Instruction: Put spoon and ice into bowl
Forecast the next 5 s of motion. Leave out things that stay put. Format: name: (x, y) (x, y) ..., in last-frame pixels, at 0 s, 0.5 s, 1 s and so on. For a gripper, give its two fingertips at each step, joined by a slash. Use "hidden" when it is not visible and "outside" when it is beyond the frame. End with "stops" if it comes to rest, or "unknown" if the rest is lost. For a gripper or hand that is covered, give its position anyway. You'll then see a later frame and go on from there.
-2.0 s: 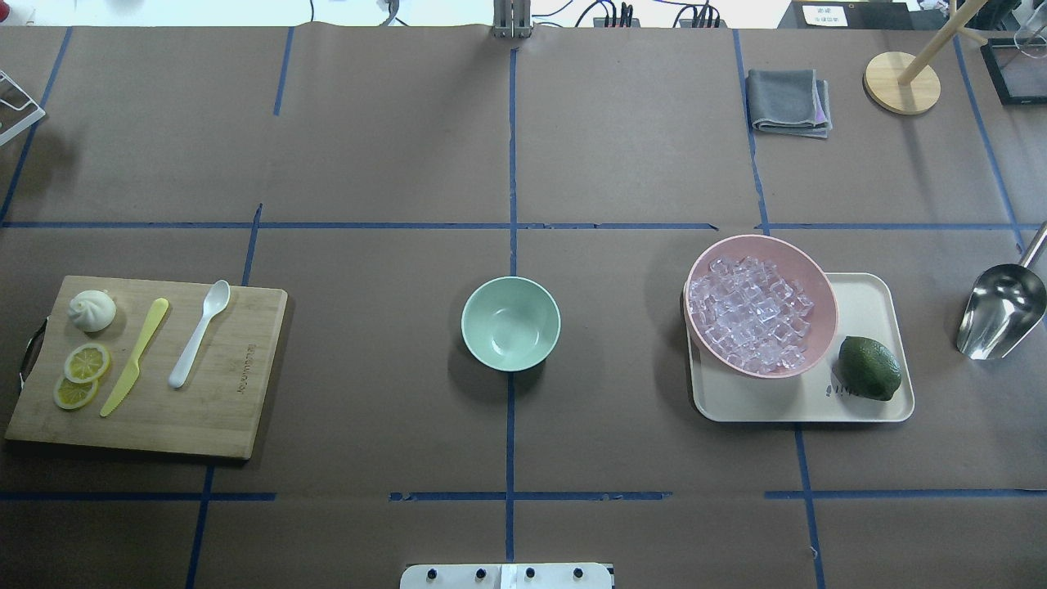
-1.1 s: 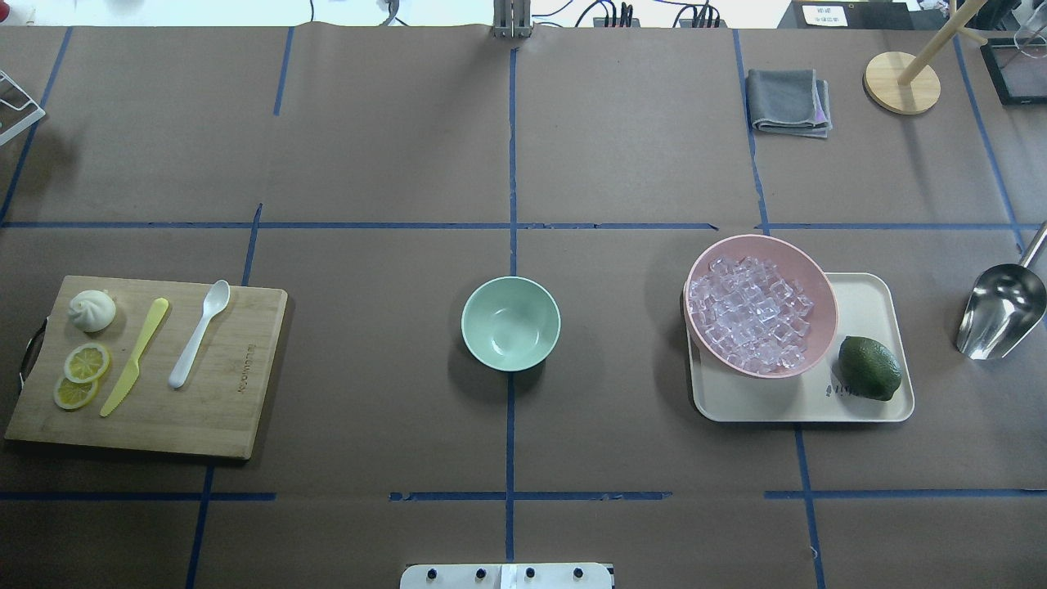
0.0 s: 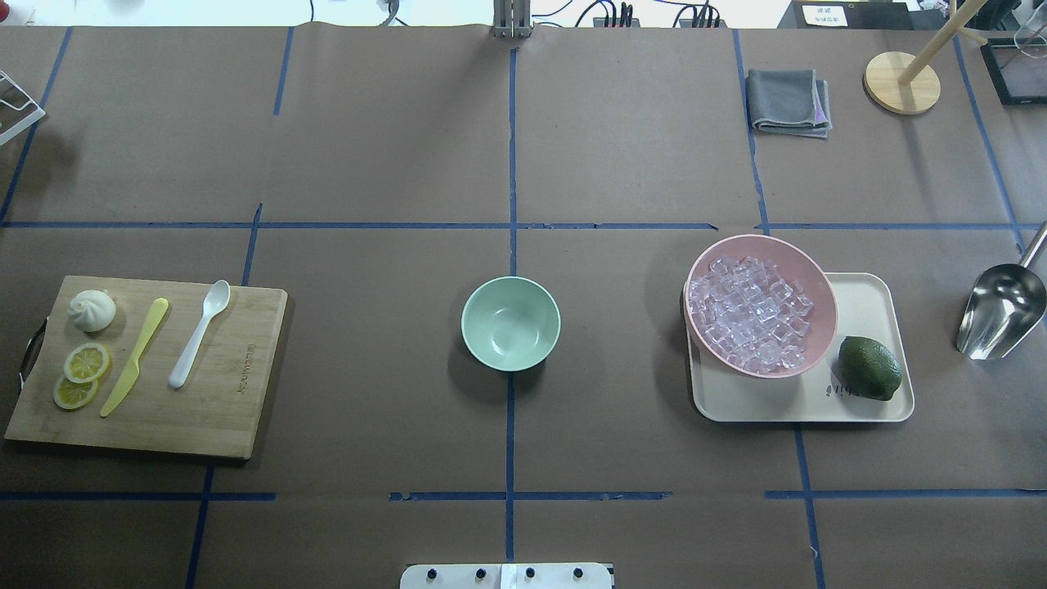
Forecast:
white plastic spoon: (201, 330) (201, 330) (201, 330) (201, 330) (201, 330) (202, 323) (218, 317) (331, 318) (392, 332) (452, 346) (482, 353)
robot's left gripper: outside/(7, 244) (120, 263)/(170, 276) (166, 288)/(212, 308) (168, 303)/(210, 322) (175, 309)/(212, 327) (193, 317)/(201, 321) (202, 307)/(210, 310) (316, 305)/(324, 309) (451, 331)/(461, 334) (480, 333)/(489, 336) (470, 323)/(507, 335)

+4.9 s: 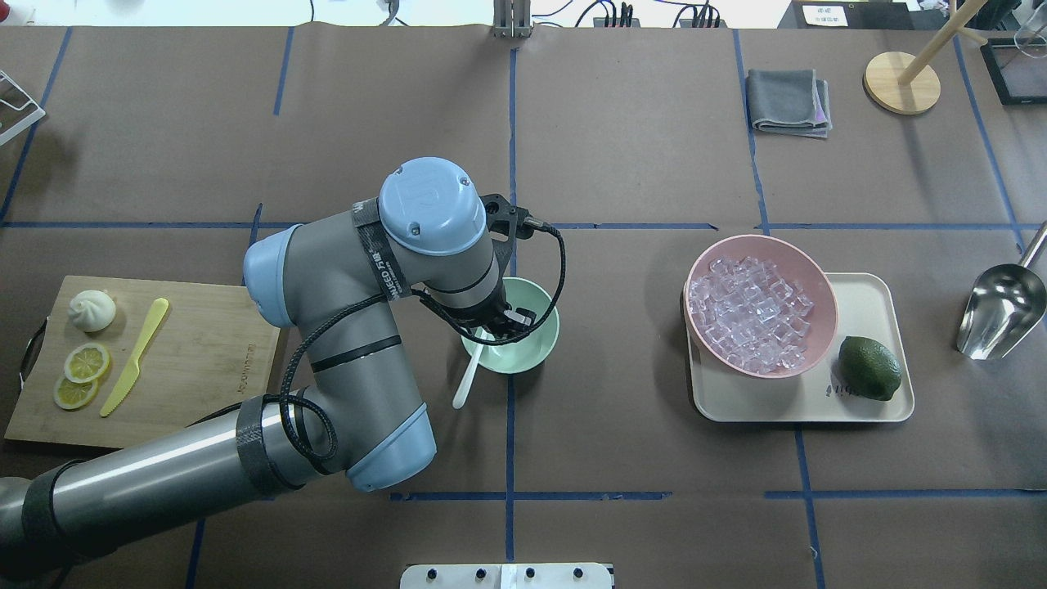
clear ice cube: (753, 322) (753, 322) (753, 322) (753, 322) (753, 322) (753, 322) (753, 322) (753, 322) (753, 322) (733, 313) (657, 290)
robot's left gripper: (474, 327)/(500, 336) (450, 272)/(502, 286) (434, 247)/(487, 260) (393, 228)/(447, 239) (325, 215)/(378, 224) (316, 216)/(369, 225) (316, 220)/(370, 229) (318, 220)/(372, 229) (318, 218)/(373, 227) (317, 218)/(372, 227) (313, 211)/(369, 220)
robot's right gripper: outside (994, 252)/(1043, 245) (923, 241)/(972, 243) (873, 205)/(924, 216) (757, 237)/(811, 249) (727, 306)/(781, 303) (747, 318)/(799, 303) (748, 321)/(796, 304) (751, 321)/(781, 310) (745, 314)/(761, 309) (624, 292)/(640, 293)

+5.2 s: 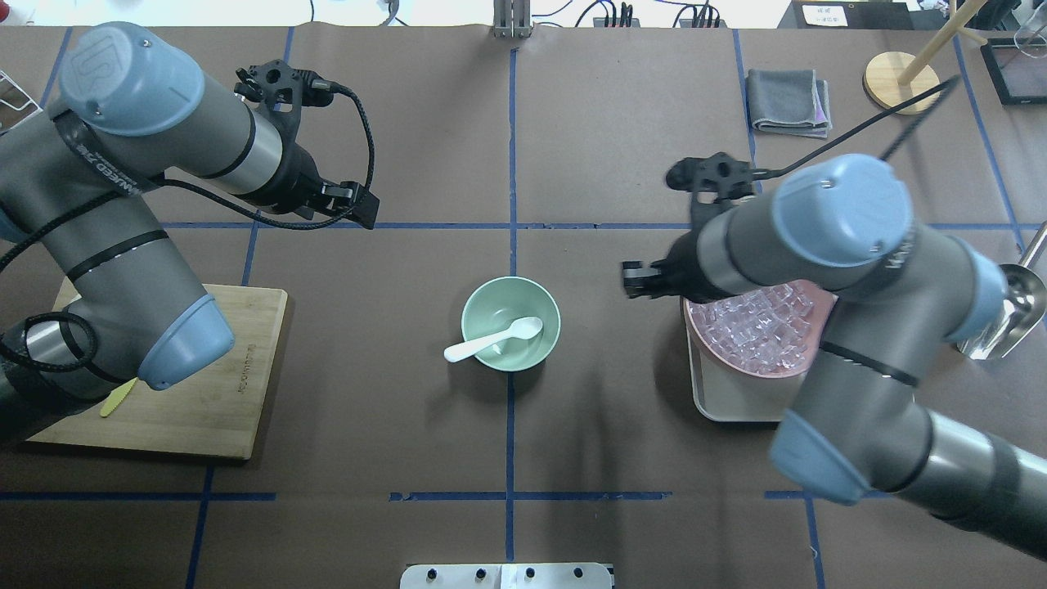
clear ice cube: (627, 281) (484, 298) (514, 316) stops
robot's left gripper: (307, 203)/(364, 212) (299, 191)/(358, 199) (298, 190)/(356, 199) (283, 196)/(341, 205) (179, 189)/(234, 206) outside/(31, 173) outside outside outside outside outside
robot's right gripper: (576, 301)/(593, 303) (500, 309)/(517, 311) (506, 307)/(554, 314) (632, 249)/(695, 263) (868, 206)/(929, 206) outside outside outside outside outside outside

